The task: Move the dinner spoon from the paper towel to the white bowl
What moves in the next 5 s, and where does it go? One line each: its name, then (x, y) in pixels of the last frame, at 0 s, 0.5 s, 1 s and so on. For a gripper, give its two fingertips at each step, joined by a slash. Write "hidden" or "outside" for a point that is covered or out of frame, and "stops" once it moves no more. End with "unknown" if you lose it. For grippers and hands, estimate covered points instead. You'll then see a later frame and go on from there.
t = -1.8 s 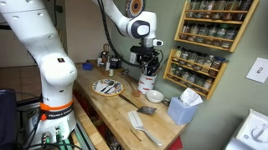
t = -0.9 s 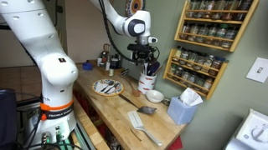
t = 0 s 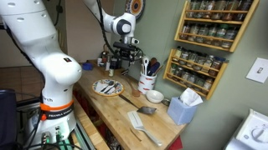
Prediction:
gripper: (129, 66)/(118, 64) (122, 73)/(111, 71) (121, 74)/(110, 71) (115, 77)/(104, 73) (110, 79)/(100, 76) (109, 81)/(99, 77) (110, 83)/(100, 79) (112, 85)/(103, 82) (110, 86)/(106, 85) (110, 86)/(106, 85) (109, 87)/(108, 87)

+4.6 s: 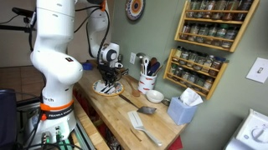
metal dinner spoon: (107, 86) (109, 85) (111, 83) (120, 82) (131, 83) (137, 86) (143, 89) (149, 92) (152, 95) (153, 97) (152, 98)
gripper: (110, 87)/(106, 86) (109, 87)/(108, 86) (110, 84)/(109, 84) (122, 82)/(121, 82) (131, 82)/(130, 82) (134, 83)/(133, 83) (145, 89)/(144, 89) (151, 92)/(150, 92) (154, 94)/(154, 94) (155, 97)/(154, 97) (154, 98)/(153, 98)

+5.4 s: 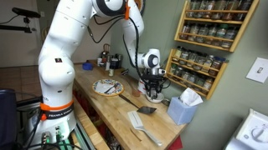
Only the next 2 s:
gripper: (157, 97)/(151, 97) (157, 96)/(152, 95) (155, 90)/(146, 87) (146, 82)/(135, 77) (139, 75)/(127, 70)

